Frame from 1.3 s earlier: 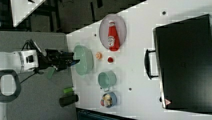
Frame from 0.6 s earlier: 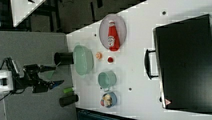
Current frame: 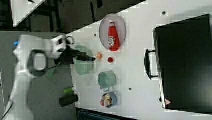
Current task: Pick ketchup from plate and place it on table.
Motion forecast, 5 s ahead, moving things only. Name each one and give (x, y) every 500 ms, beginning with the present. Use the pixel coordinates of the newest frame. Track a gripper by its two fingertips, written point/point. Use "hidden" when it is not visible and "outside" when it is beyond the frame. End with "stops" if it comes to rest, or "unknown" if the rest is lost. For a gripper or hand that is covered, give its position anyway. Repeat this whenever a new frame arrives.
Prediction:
red ketchup bottle: (113, 37) (113, 36) (114, 36) (114, 35) (113, 33) (102, 34) (91, 39) (99, 54) (113, 59) (126, 64) (130, 65)
black robot gripper: (96, 59)/(87, 54) (104, 53)/(96, 49) (112, 47)/(105, 44) (118, 41)/(113, 40) (118, 40)/(112, 39) (107, 42)/(101, 41) (97, 48)/(91, 47) (103, 66)/(96, 64) (117, 69)/(110, 67) (128, 72)/(120, 69) (122, 70)/(111, 66)

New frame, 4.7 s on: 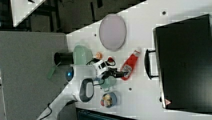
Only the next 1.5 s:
black robot gripper: (128, 74)/(118, 69) (116, 68)/(105, 63) (96, 70)/(86, 62) (81, 72)/(72, 62)

